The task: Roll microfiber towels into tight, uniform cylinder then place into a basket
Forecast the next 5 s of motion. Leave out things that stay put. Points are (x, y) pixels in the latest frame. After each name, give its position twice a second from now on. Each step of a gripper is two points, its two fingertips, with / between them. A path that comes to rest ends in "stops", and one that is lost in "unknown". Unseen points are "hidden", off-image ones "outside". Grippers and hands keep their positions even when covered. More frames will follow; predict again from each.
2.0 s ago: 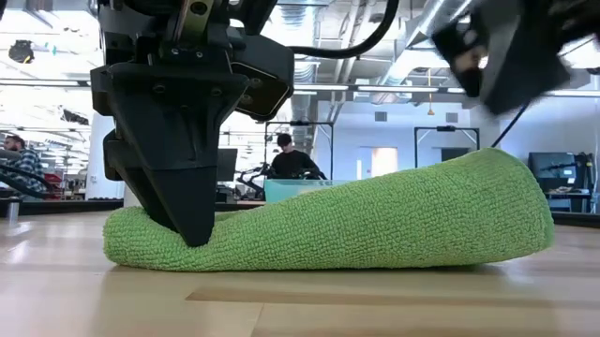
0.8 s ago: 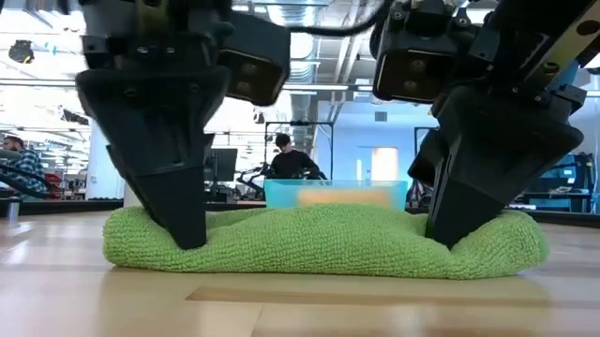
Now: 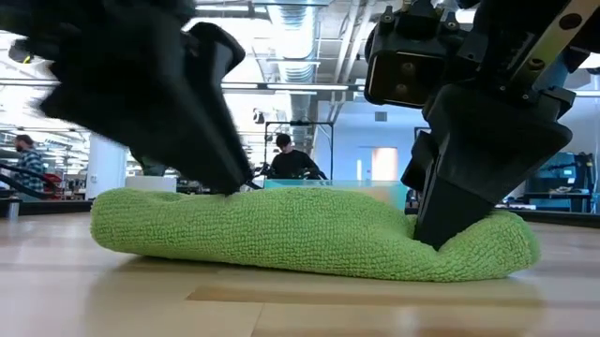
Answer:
green microfiber towel: (309, 236) (309, 236) (308, 236) (307, 236) (307, 236) (313, 238) (311, 237) (308, 234) (308, 231) (317, 228) (326, 230)
left gripper: (229, 194)/(247, 181) (239, 148)/(257, 138) (182, 84)/(202, 81) (180, 76)/(192, 72) (217, 173)/(225, 171) (178, 245)/(202, 223) (182, 247)/(191, 228) (184, 246)/(191, 228) stops
right gripper: (427, 250)/(421, 237) (427, 250)/(420, 237) (426, 250)/(419, 237) (426, 250)/(419, 237) (426, 250)/(419, 237) (426, 250)/(419, 237) (425, 250)/(418, 237) (449, 222)/(439, 208) (462, 181)/(458, 174) (431, 120)/(463, 136) (459, 183)/(422, 201)

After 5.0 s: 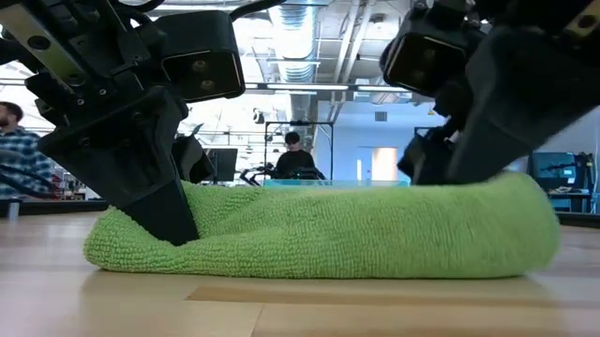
green microfiber towel: (326, 230) (326, 231) (324, 231) (320, 231) (320, 232) (326, 232) (329, 224) (328, 189) (327, 153) (328, 148) (328, 143)
left gripper: (187, 245)/(190, 228) (187, 245)/(190, 228) (187, 245)/(190, 228) (189, 245)/(188, 228) (197, 244)/(181, 230) (211, 243)/(176, 232) (221, 228)/(189, 218) (246, 186)/(220, 179) (281, 150)/(259, 146) (295, 141)/(277, 138) (307, 138)/(291, 134)
right gripper: (459, 183)/(422, 201) (473, 188)/(427, 211) (459, 183)/(425, 205) (463, 197)/(433, 207) (483, 228)/(450, 218) (481, 239)/(457, 224) (466, 239)/(453, 224) (432, 205)/(427, 192) (387, 164)/(394, 153) (371, 163)/(379, 153) (361, 156)/(371, 149)

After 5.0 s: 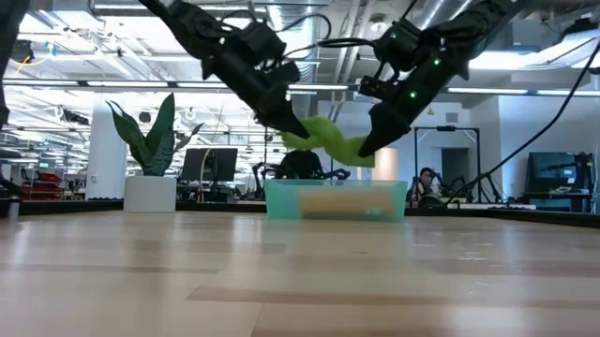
green microfiber towel: (328, 143) (335, 161) (337, 175) (337, 181) (339, 188) (341, 194) stops
left gripper: (307, 138)/(291, 134) (309, 164)/(294, 159) (307, 177)/(295, 171) (305, 182)/(292, 172) (309, 176)/(292, 167) (307, 168)/(286, 157) (299, 161)/(272, 147) (271, 122)/(237, 123) (238, 75)/(196, 95) (186, 81)/(146, 111) (160, 80)/(121, 117)
right gripper: (361, 156)/(371, 149) (368, 164)/(379, 158) (372, 178)/(384, 172) (374, 186)/(385, 181) (377, 187)/(392, 184) (379, 183)/(393, 178) (377, 175)/(389, 167) (385, 132)/(412, 128) (395, 81)/(442, 82) (422, 60)/(467, 75) (440, 70)/(487, 90)

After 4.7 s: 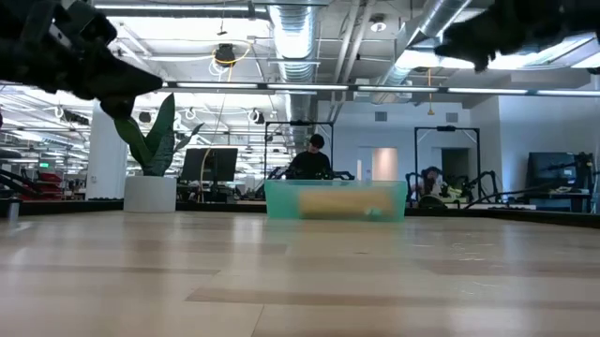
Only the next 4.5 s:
left gripper: (161, 83)/(123, 119) (158, 77)/(120, 115) (156, 72)/(117, 111) stops
right gripper: (435, 51)/(479, 71) (445, 86)/(494, 106) (453, 112)/(505, 132) stops

